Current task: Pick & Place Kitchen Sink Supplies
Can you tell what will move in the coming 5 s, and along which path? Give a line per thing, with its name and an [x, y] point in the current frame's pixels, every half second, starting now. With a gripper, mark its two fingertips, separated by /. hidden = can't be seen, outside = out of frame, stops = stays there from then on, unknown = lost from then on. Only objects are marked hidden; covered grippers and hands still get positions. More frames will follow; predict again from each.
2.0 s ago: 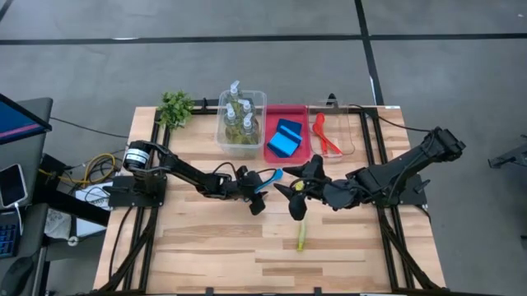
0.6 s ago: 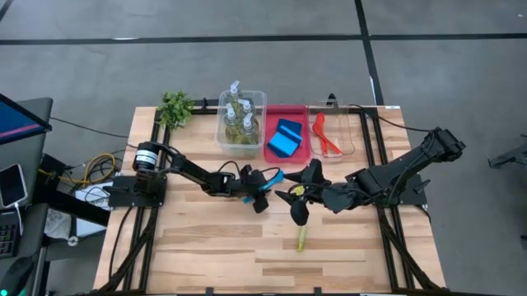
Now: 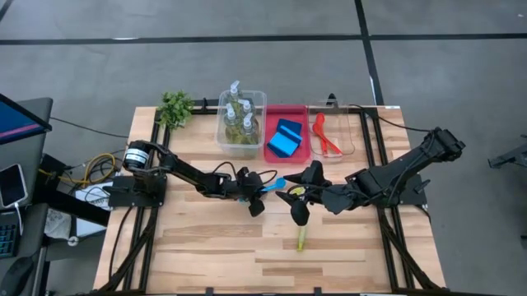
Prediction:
blue dish brush: [264, 190] [266, 190] [271, 182] [267, 175] [264, 172] [263, 176] [263, 175] [263, 174] [263, 175] [263, 173] [266, 168]
robot's left gripper: [265, 190]/[266, 192] [267, 191]/[268, 194] [274, 184]/[275, 186] [267, 164]/[268, 167] [265, 176]/[264, 179] [264, 178]/[263, 182] [264, 178]/[263, 181] [264, 177]/[263, 181] [264, 178]/[263, 181] [264, 175]/[263, 182] [250, 157]/[248, 169]
robot's right gripper: [284, 190]/[290, 177] [285, 193]/[290, 179] [285, 193]/[290, 179] [285, 193]/[290, 179] [283, 185]/[288, 169] [279, 174]/[284, 157] [277, 166]/[280, 150] [277, 162]/[279, 152] [277, 163]/[277, 160] stops

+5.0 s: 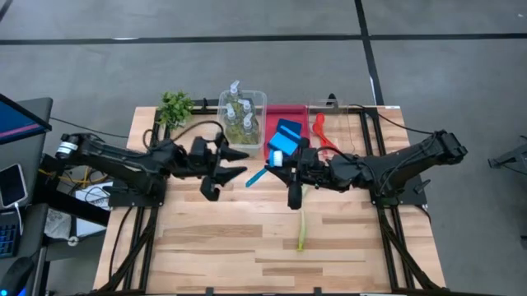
blue dish brush: [266, 168] [277, 150] [311, 119] [333, 120] [333, 132] [327, 137] stops
red dish brush: [326, 138] [326, 138] hidden [326, 138] [324, 138] [317, 136] stops
robot's left gripper: [250, 157]/[248, 169] [236, 146]/[235, 157] [233, 144]/[234, 154] [227, 114]/[231, 122] [226, 110]/[230, 118] [226, 111]/[230, 119] [229, 117]/[231, 125] [234, 142]/[234, 150] [234, 165]/[232, 174] [234, 160]/[233, 169] [234, 159]/[233, 168]
robot's right gripper: [277, 159]/[278, 156] [284, 144]/[286, 142] [306, 121]/[308, 119] [328, 113]/[331, 112] [326, 121]/[330, 120] [325, 124]/[331, 120] [322, 129]/[326, 127] [308, 173]/[312, 171] [302, 205]/[308, 202] [294, 213]/[306, 206] [292, 219]/[303, 213]

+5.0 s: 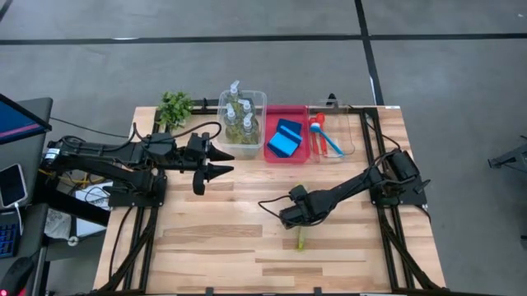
yellow-green dish brush: [301, 215] [301, 215] [295, 203] [290, 191] [304, 149] [331, 113] [329, 114] [329, 119] [329, 122] stops
robot's left gripper: [234, 159]/[233, 168] [234, 159]/[233, 169] [234, 160]/[233, 169] [234, 160]/[233, 169] [234, 156]/[234, 165] [231, 144]/[234, 152] [231, 138]/[233, 146] stops
robot's right gripper: [292, 219]/[303, 213] [294, 219]/[298, 217] [295, 218]/[296, 217] [284, 204]/[286, 203] [303, 146]/[305, 145] [334, 108]/[336, 107] [332, 108]/[333, 107] [326, 114]/[328, 113] [326, 116]/[329, 115] stops

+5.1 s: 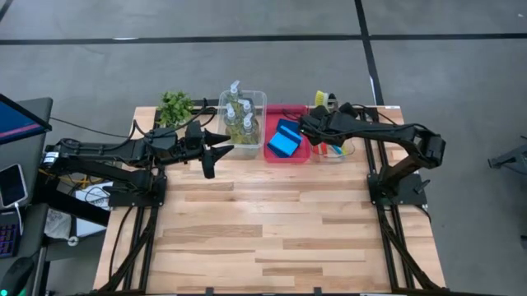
robot's left gripper: [231, 138]/[233, 146] [231, 139]/[233, 147] [231, 139]/[233, 147] [231, 138]/[233, 147] [231, 140]/[234, 148] [231, 140]/[234, 148] [230, 143]/[232, 151] [211, 146]/[210, 156] [197, 162]/[195, 171] [200, 186]/[195, 195] [203, 180]/[201, 189]
robot's right gripper: [326, 119]/[329, 117] [326, 119]/[328, 117] [326, 119]/[328, 117] [324, 121]/[327, 120] [324, 121]/[327, 120] [322, 124]/[326, 121] [321, 123]/[327, 119] [322, 123]/[329, 119] [321, 156]/[324, 151] [320, 190]/[321, 185] [348, 187]/[347, 182]

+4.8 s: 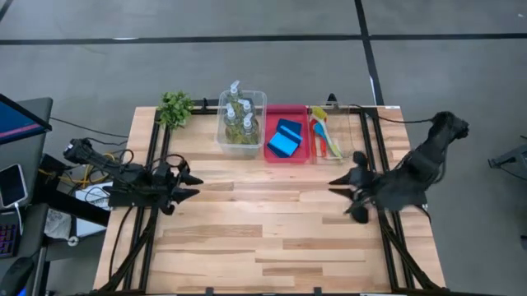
robot's left gripper: [203, 184]/[200, 192] [203, 180]/[201, 189] [204, 179]/[202, 187] [206, 180]/[204, 188] [204, 174]/[202, 183] stops
robot's right gripper: [333, 190]/[334, 185] [364, 186]/[361, 182] [369, 202]/[365, 198] [354, 218]/[351, 214] [334, 194]/[333, 189] [328, 173]/[328, 169] stops

